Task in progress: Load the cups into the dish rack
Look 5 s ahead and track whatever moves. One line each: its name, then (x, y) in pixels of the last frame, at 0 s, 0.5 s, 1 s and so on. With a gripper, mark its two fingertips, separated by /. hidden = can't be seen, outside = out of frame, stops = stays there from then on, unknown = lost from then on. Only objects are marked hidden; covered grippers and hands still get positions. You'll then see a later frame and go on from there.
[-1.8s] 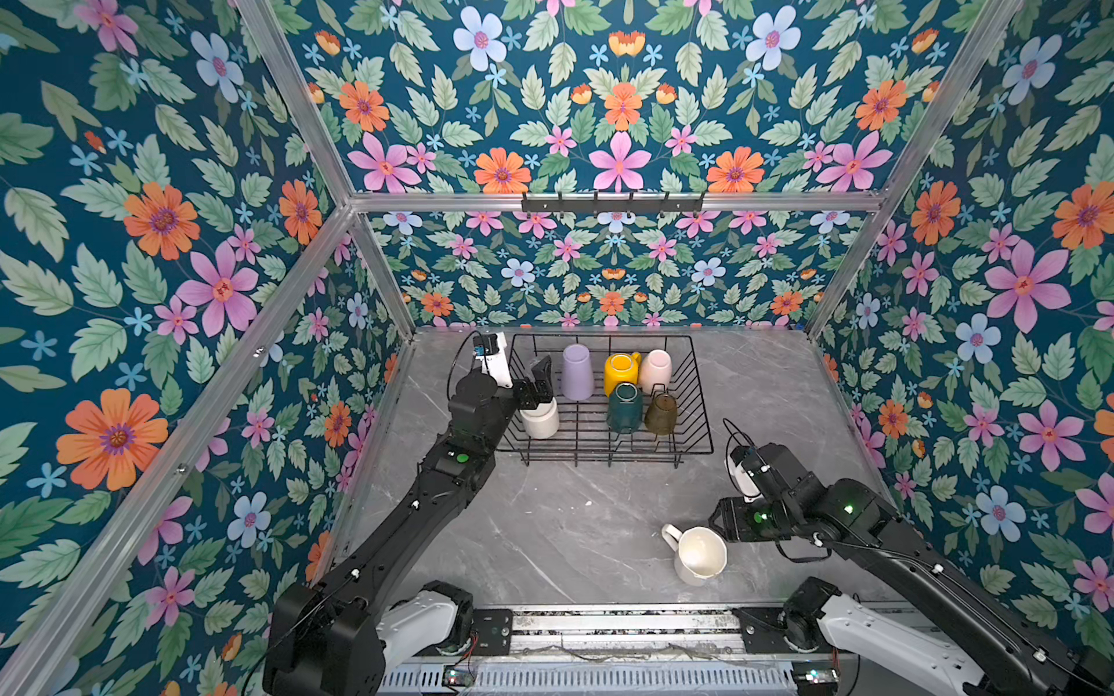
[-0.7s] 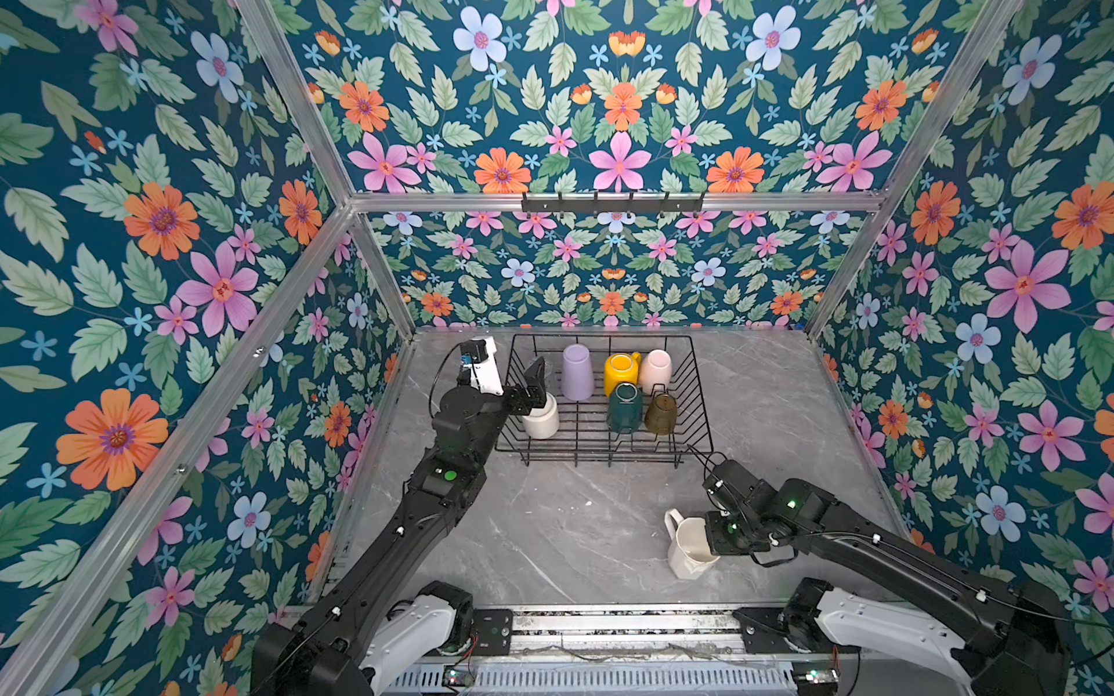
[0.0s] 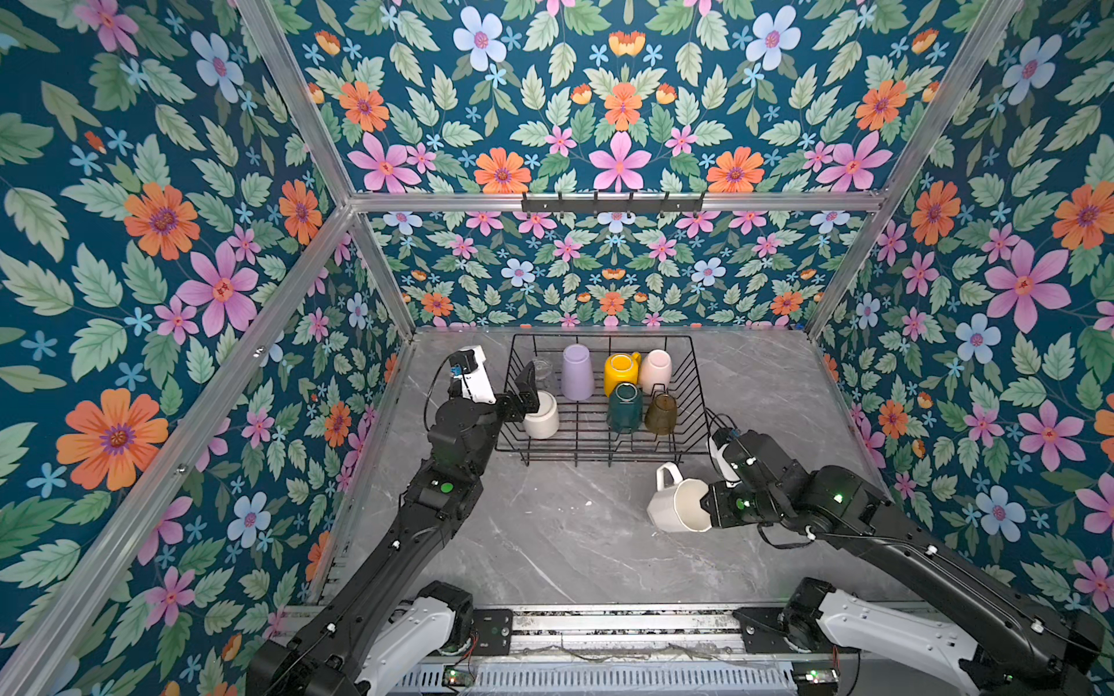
white mug: (679, 505) (667, 421) (644, 397) (623, 387) (607, 403) (593, 409) (584, 411) (579, 411) (579, 404) (576, 389) (574, 375)
robot's left gripper: (486, 368)/(532, 365) (534, 369)/(571, 383) (570, 384)/(592, 418) (579, 390)/(595, 428) (582, 393)/(595, 435) (583, 394)/(595, 438) (584, 398)/(594, 442) (585, 402)/(592, 435) (585, 403)/(593, 440) (569, 372)/(592, 396) (554, 372)/(586, 384)
robot's right gripper: (701, 505)/(705, 504) (688, 428)/(690, 429) (658, 381)/(660, 381) (643, 385)/(643, 385) (621, 397)/(621, 396) (607, 405)/(607, 405) (598, 406)/(598, 405) (592, 408)/(592, 407) (594, 401)/(594, 398) (643, 381)/(660, 379) (676, 387)/(713, 385)

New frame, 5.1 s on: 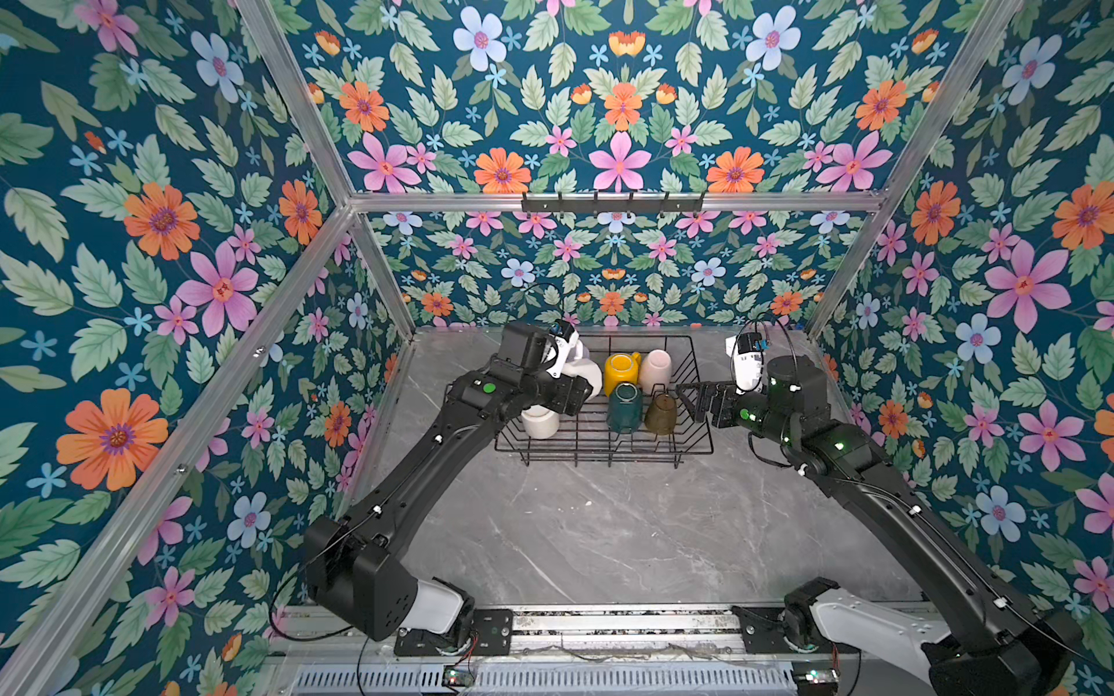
white mug: (578, 379) (581, 390) (580, 402) (579, 409) stops
robot's left gripper: (559, 377)/(591, 390) (567, 386)/(596, 407) (567, 397)/(592, 421) (570, 402)/(593, 427) (570, 405)/(592, 430) (567, 407)/(589, 430) (565, 400)/(593, 428) (560, 383)/(592, 410) (472, 371)/(520, 377) (419, 454)/(464, 441) (424, 428)/(468, 418)
robot's right gripper: (677, 388)/(715, 386) (683, 396)/(721, 393) (691, 402)/(729, 400) (695, 405)/(735, 404) (698, 408)/(737, 407) (698, 408)/(737, 407) (698, 408)/(736, 407) (698, 404)/(737, 404) (713, 409)/(753, 415) (747, 441)/(792, 450) (747, 431)/(790, 438)

